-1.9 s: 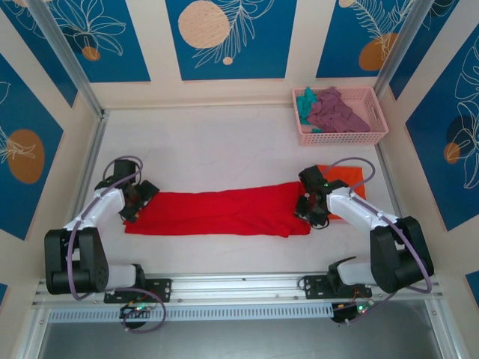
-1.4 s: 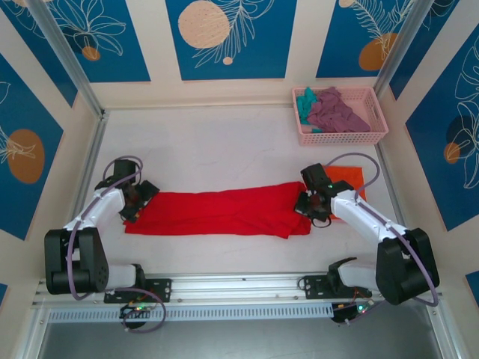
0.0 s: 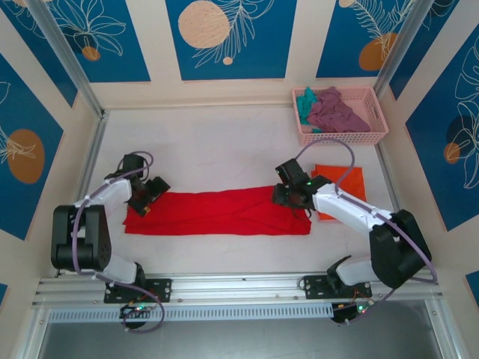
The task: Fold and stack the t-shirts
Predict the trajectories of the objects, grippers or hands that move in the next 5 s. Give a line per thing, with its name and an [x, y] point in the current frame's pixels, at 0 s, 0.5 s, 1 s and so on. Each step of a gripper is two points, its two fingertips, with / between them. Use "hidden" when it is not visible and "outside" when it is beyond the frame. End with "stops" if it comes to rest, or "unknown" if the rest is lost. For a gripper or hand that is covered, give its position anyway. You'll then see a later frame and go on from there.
red t-shirt: [223, 212] [217, 199] [212, 188] [210, 187] [209, 188] [213, 186] [219, 182] stops
robot's left gripper: [150, 208]/[166, 191] [153, 209]/[168, 193] [170, 224]/[186, 207] [163, 212]/[182, 194] [156, 218]/[173, 208] [168, 235]/[178, 230] [191, 234]/[200, 229] [169, 206]/[188, 192] [154, 194]/[170, 176] stops
robot's right gripper: [278, 196]/[290, 198] [270, 184]/[281, 187] [244, 133]/[253, 137] [240, 137]/[250, 142] [239, 162]/[246, 166] [239, 148]/[245, 151] [228, 137]/[239, 141] [234, 149]/[254, 144] [207, 226]/[213, 203] [203, 249]/[204, 231] [207, 240]/[207, 238]

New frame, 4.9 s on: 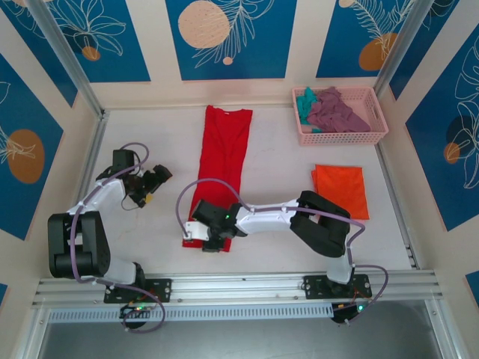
red t-shirt: [219, 182] [223, 185] [226, 183] [226, 170] [226, 167] [227, 166] [227, 164] [228, 164] [228, 164] [228, 165] [227, 186]
robot's left gripper: [152, 196]/[169, 178] [153, 197]/[169, 179] [155, 196]/[172, 179] [156, 197]/[172, 179] [157, 197]/[173, 180] [157, 197]/[174, 179] [159, 197]/[176, 180] [175, 193]/[193, 179] [203, 173]/[212, 167] [210, 176]/[211, 175] [208, 200]/[209, 199]
robot's right gripper: [206, 246]/[206, 236] [218, 247]/[218, 246] [227, 227]/[227, 226] [223, 186]/[223, 185] [225, 173]/[225, 172] [225, 169]/[225, 168] [226, 170]/[226, 168] [226, 163]/[233, 147] [227, 169]/[236, 164] [232, 174]/[237, 173] [239, 201]/[246, 197]

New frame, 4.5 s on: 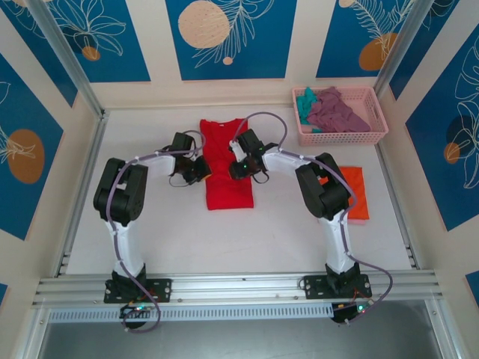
red t-shirt: [228, 165] [227, 186] [227, 191] [227, 191] [227, 192] [229, 195] [232, 194] [234, 194] [236, 190] [237, 185] [237, 183]
robot's left gripper: [210, 176]/[211, 175] [208, 200]/[209, 199] [190, 180]/[196, 175] [185, 181]/[193, 176] [185, 181]/[194, 176] [194, 183]/[200, 178] [206, 178]/[208, 177] [212, 180]/[212, 180] stops
robot's right gripper: [232, 175]/[237, 173] [239, 200]/[246, 197] [221, 234]/[223, 215] [222, 241]/[222, 225] [224, 231]/[224, 231] [229, 242]/[229, 242] [230, 242]/[230, 241] [233, 236]/[233, 235] [231, 189]/[231, 188] [232, 170]/[232, 169] [231, 166]/[231, 166]

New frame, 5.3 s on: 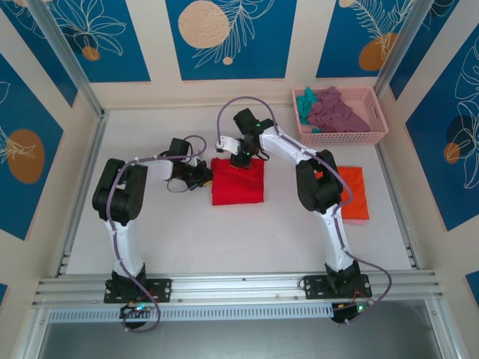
red t-shirt: [237, 181] [236, 181] [235, 182] [234, 182] [233, 183] [233, 183] [234, 184] [235, 185] [243, 185] [278, 182] [311, 180]
robot's left gripper: [216, 181]/[216, 181] [215, 181]/[215, 181] [203, 189]/[209, 185] [207, 173]/[214, 168] [210, 181]/[211, 181] [211, 181]/[211, 181] [212, 181]/[212, 181] [212, 180]/[212, 180] [204, 178]/[217, 170] [217, 178]/[234, 179] [241, 171]/[254, 182]
robot's right gripper: [233, 164]/[233, 163] [231, 166]/[234, 154] [232, 152]/[243, 140] [236, 166]/[245, 164] [242, 175]/[250, 174] [246, 166]/[263, 168] [236, 174]/[250, 176] [234, 177]/[238, 177] [247, 178]/[249, 178] [280, 171]/[282, 170] [314, 168]/[316, 167]

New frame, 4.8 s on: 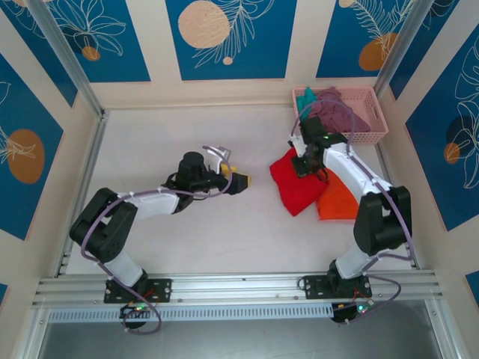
red t-shirt: [299, 180] [329, 179] [333, 180] [337, 182] [341, 184] [344, 186] [344, 186] [344, 186] [344, 186] [343, 185] [341, 184]
robot's left gripper: [237, 170]/[251, 178] [241, 171]/[255, 182] [242, 170]/[255, 182] [242, 171]/[255, 183] [243, 172]/[255, 184] [244, 172]/[256, 184] [244, 172]/[256, 183] [235, 168]/[248, 178] [173, 158]/[198, 162] [141, 173]/[167, 174] [142, 168]/[168, 170]
robot's right gripper: [300, 170]/[302, 169] [329, 170]/[331, 169] [334, 168]/[336, 168] [342, 167]/[344, 167] [351, 177]/[353, 177] [345, 172]/[370, 172] [316, 174]/[330, 174] [308, 174]/[332, 176] [308, 175]/[334, 175] [308, 168]/[332, 169] [304, 166]/[327, 166]

